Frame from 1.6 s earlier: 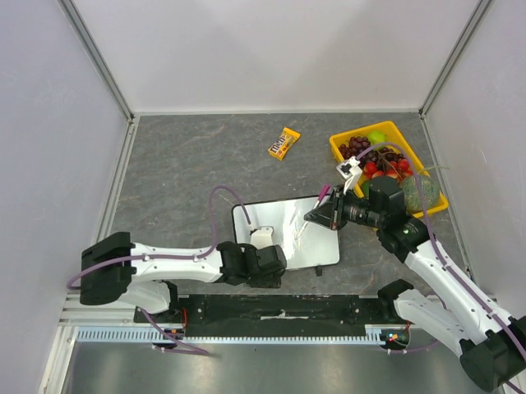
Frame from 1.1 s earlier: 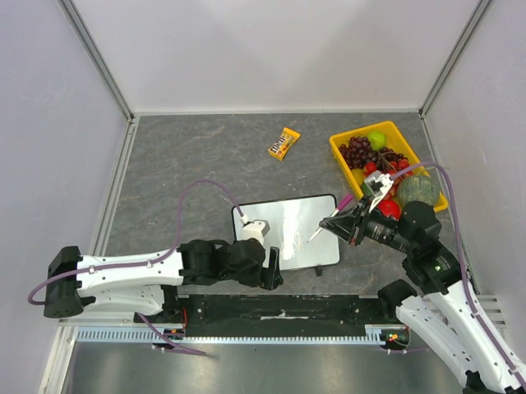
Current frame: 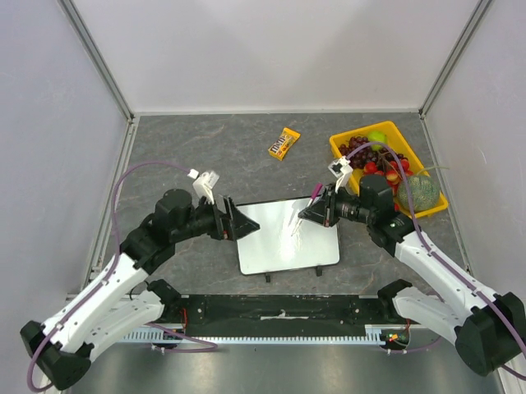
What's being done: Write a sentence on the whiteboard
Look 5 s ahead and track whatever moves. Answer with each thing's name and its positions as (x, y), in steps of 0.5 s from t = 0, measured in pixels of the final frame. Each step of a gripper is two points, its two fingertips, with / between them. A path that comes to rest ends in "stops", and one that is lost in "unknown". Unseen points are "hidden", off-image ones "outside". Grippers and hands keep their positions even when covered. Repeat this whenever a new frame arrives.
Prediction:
white marker with magenta cap: (306, 210) (305, 210) (300, 208) (287, 203) (290, 201) (300, 201) (302, 196) (302, 192) (305, 201) (297, 209) (288, 212)
robot's left gripper: (241, 222)/(258, 225) (236, 230)/(254, 233) (233, 225)/(251, 228) (240, 220)/(259, 221) (239, 214)/(258, 217) (243, 220)/(263, 222) (253, 184)/(274, 190) (255, 190)/(275, 196) (240, 207)/(259, 213) (228, 224)/(248, 228) (220, 230)/(241, 231)
robot's right gripper: (301, 213)/(301, 213) (301, 214)/(301, 214) (295, 211)/(295, 210) (283, 207)/(283, 207) (287, 205)/(287, 205) (296, 207)/(296, 207) (297, 198)/(297, 197) (298, 195)/(298, 195) (300, 206)/(300, 206) (290, 213)/(290, 213) (280, 220)/(280, 220)

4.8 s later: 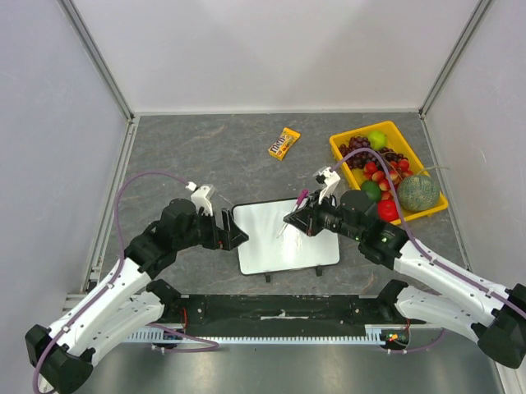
white marker with magenta cap: (292, 213) (285, 210) (277, 206) (273, 203) (271, 204) (270, 204) (270, 200) (268, 199) (266, 199) (266, 201) (268, 204)
robot's left gripper: (226, 233)/(247, 236) (221, 229)/(237, 226) (238, 227)/(247, 228) (242, 232)/(247, 234) (247, 236)/(247, 236) stops
robot's right gripper: (287, 217)/(287, 216) (275, 219)/(275, 219) (269, 210)/(269, 209) (267, 204)/(267, 204) (267, 204)/(267, 204) (266, 204)/(266, 204) (266, 200)/(266, 200) (266, 199)/(266, 198) (262, 200)/(262, 200) (261, 202)/(261, 202) (266, 205)/(266, 204)

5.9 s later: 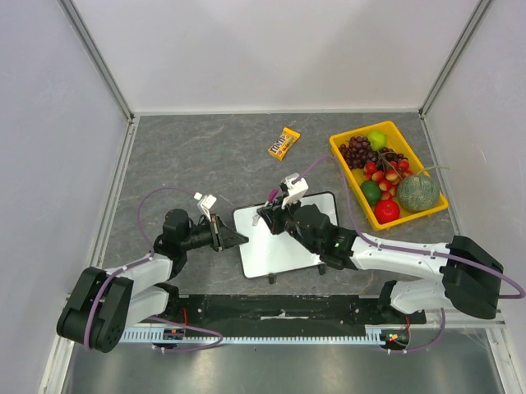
white marker with magenta cap: (265, 207) (269, 202) (271, 203) (273, 204) (277, 203) (274, 202) (273, 203) (276, 207) (277, 206) (278, 204) (279, 202)
robot's right gripper: (261, 208)/(262, 208) (266, 201)/(266, 201) (268, 204)/(268, 204) (269, 204)/(270, 204) (274, 203)/(275, 203) (271, 203)/(271, 203) (269, 203)/(270, 203) (272, 207)/(273, 207) (275, 209)/(275, 209) (275, 204)/(276, 204) (275, 201)/(275, 201)

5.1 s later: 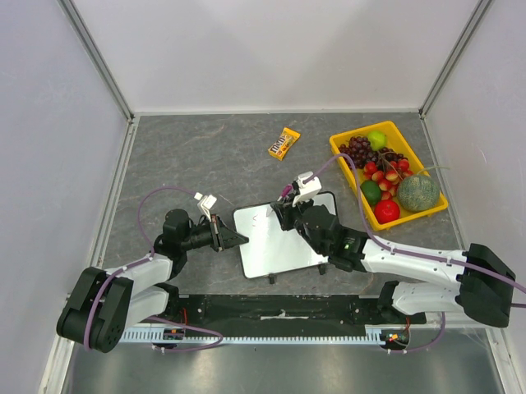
robot's right gripper: (275, 202)/(275, 202) (276, 203)/(277, 203) (277, 208)/(277, 208) (275, 205)/(276, 205) (278, 201)/(278, 201) (279, 202)/(279, 202) (282, 200)/(282, 200) (281, 203)/(281, 203) (284, 202)/(285, 202) (282, 202)/(282, 202) (285, 208)/(286, 208)

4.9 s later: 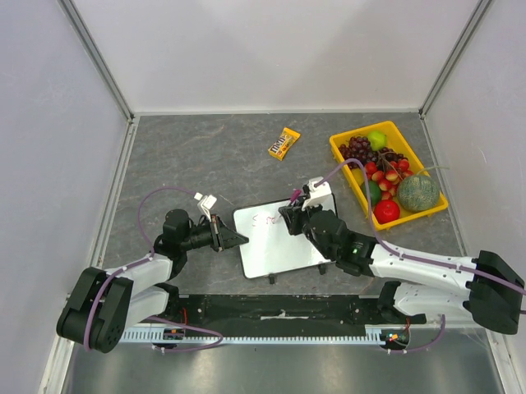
white marker with magenta cap: (287, 206) (288, 203) (287, 200) (290, 196) (291, 199) (291, 203) (292, 205) (292, 201) (294, 202) stops
robot's right gripper: (283, 207)/(284, 207) (285, 205)/(286, 205) (282, 201)/(282, 201) (288, 195)/(288, 195) (288, 200)/(288, 200) (288, 204)/(288, 204) (288, 206)/(289, 206) (288, 202)/(288, 202) (290, 200)/(290, 200) (292, 203)/(293, 203) (293, 205)/(294, 205)

